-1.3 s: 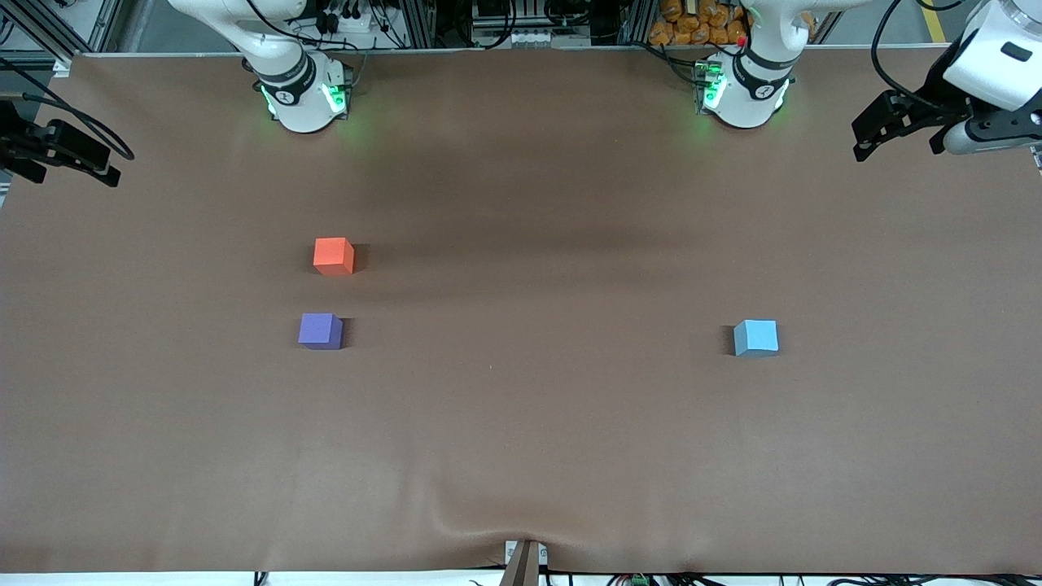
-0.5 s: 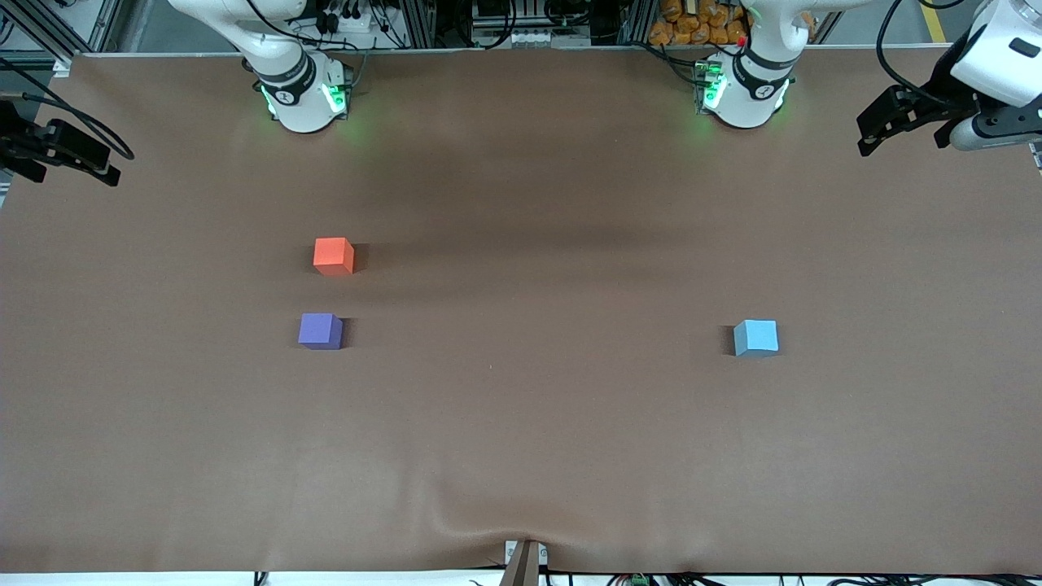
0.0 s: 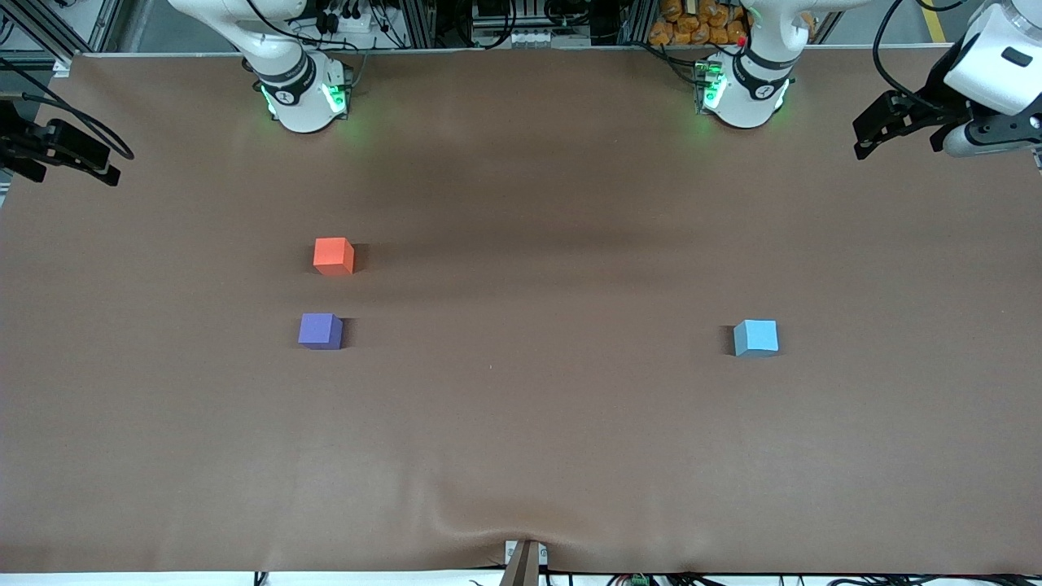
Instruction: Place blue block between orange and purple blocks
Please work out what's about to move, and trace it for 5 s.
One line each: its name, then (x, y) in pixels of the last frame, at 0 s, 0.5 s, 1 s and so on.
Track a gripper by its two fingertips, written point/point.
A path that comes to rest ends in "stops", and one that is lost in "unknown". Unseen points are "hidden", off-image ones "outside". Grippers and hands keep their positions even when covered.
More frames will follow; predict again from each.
robot's left gripper: (860, 154)/(929, 146) (860, 157)/(929, 149) (862, 157)/(931, 149) (860, 161)/(928, 153) (857, 170)/(924, 161) (852, 190)/(918, 182) (867, 195)/(933, 185) (840, 273)/(897, 264) (776, 319)/(824, 314) (755, 335)/(798, 332) (744, 339)/(786, 336)

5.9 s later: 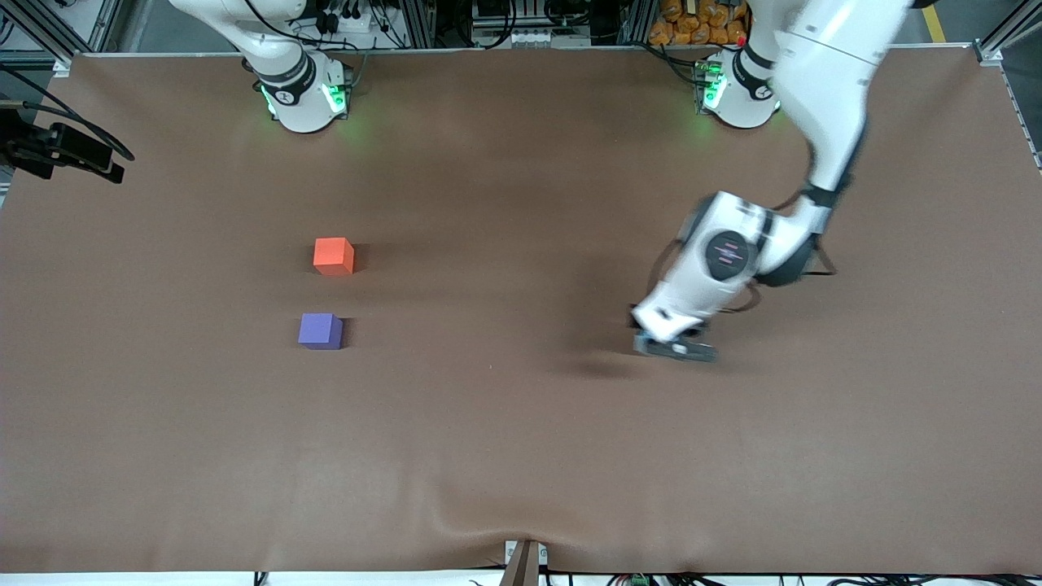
light blue block: hidden hidden hidden hidden (482, 285) (482, 285) (482, 285) (482, 285) (482, 285) (454, 278) (378, 277)
robot's left gripper: (635, 330)/(661, 333) (502, 295)/(528, 296) (468, 282)/(495, 283) (457, 291)/(504, 289) (632, 314)/(688, 297) (780, 314)/(838, 296) (809, 313)/(867, 299) (804, 292)/(861, 280) (843, 256)/(903, 242) (845, 242)/(907, 230) (845, 241)/(907, 228)
robot's right gripper: (55, 173)/(120, 177) (56, 173)/(121, 177) (77, 189)/(141, 191) (134, 229)/(191, 229) (216, 248)/(269, 251) (360, 263)/(409, 272) (439, 271)/(482, 280) (453, 282)/(495, 290) (459, 285)/(495, 290) (452, 280)/(476, 284) (358, 280)/(385, 281)

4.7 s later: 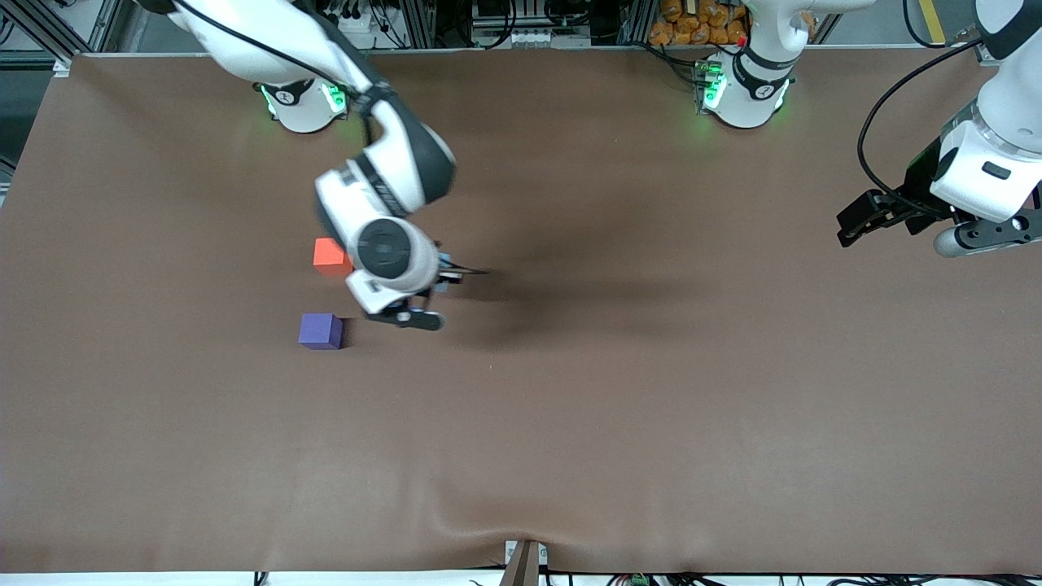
light blue block: (438, 273) (347, 278) (326, 280) (324, 283) (327, 285) stops
robot's left gripper: (845, 242)/(907, 229) (846, 236)/(908, 224) (846, 226)/(909, 214) (847, 211)/(911, 200) (847, 209)/(913, 200) (847, 208)/(913, 200) (848, 206)/(916, 203) (849, 206)/(918, 203) (851, 206)/(920, 203) stops
robot's right gripper: (417, 272)/(443, 276) (325, 284)/(353, 284) (308, 285)/(334, 285) (305, 288)/(330, 288) (310, 290)/(334, 289) (314, 292)/(338, 292) (314, 297)/(337, 297) (306, 296)/(340, 297) (263, 294)/(311, 294) (182, 282)/(239, 282) (106, 220)/(173, 223)

